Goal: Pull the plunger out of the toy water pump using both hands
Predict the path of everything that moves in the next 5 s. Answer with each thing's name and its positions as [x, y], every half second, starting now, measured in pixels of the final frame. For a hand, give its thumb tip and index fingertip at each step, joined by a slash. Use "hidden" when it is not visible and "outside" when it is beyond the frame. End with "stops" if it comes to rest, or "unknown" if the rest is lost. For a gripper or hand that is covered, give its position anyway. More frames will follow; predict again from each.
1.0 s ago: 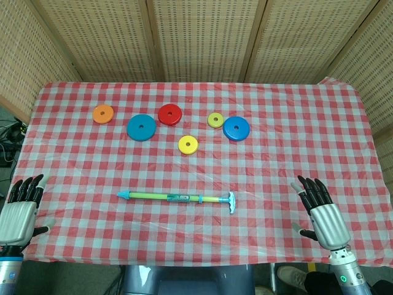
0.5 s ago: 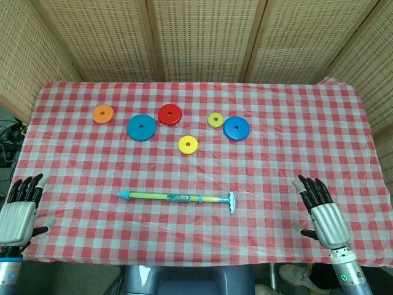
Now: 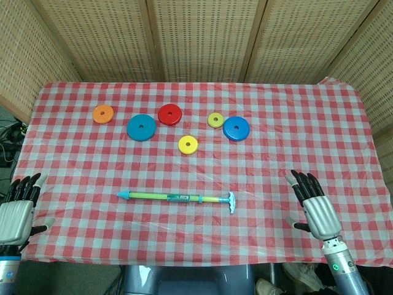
green and blue toy water pump: [177, 198] [177, 198] [177, 198] [177, 198] [177, 198] [177, 198] [177, 198] [177, 194] [176, 192] [174, 178] [169, 165]
left robot hand: [53, 219]/[47, 175] [54, 217]/[47, 173] [55, 216]/[49, 172] [57, 216]/[50, 172] [57, 216]/[50, 172] [56, 216]/[50, 172] [56, 216]/[50, 172] [56, 216]/[50, 172] [58, 216]/[51, 173] [64, 205]/[57, 161] [84, 177]/[81, 140]
right robot hand: [287, 219]/[286, 177] [249, 206]/[245, 164] [216, 202]/[212, 167] [203, 201]/[201, 176] [205, 201]/[204, 185] [210, 202]/[209, 190] [213, 204]/[212, 194] [217, 204]/[217, 195] [217, 199]/[217, 191] [215, 185]/[215, 176] [211, 172]/[212, 163]

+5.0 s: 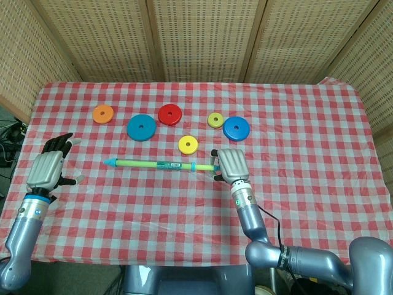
green and blue toy water pump: [169, 165] [166, 157] [170, 156] [171, 158] [173, 158] [174, 158] [176, 156] [184, 152] [193, 153] [203, 159] [203, 159]
left robot hand: [84, 177]/[81, 140] [109, 157]/[112, 135] [119, 158]/[121, 141] [123, 160]/[125, 146] [124, 162]/[125, 151] [118, 165]/[119, 155] [107, 170]/[107, 159] [100, 170]/[100, 159] [108, 168]/[109, 152] [116, 170]/[120, 138] [104, 175]/[106, 136]
right robot hand: [211, 172]/[212, 163] [209, 163]/[209, 155] [212, 163]/[214, 155] [214, 164]/[215, 156] [217, 164]/[218, 156] [226, 159]/[226, 151] [243, 152]/[244, 144] [262, 146]/[264, 138] [273, 149]/[276, 137] [282, 157]/[287, 137] [283, 160]/[289, 126]

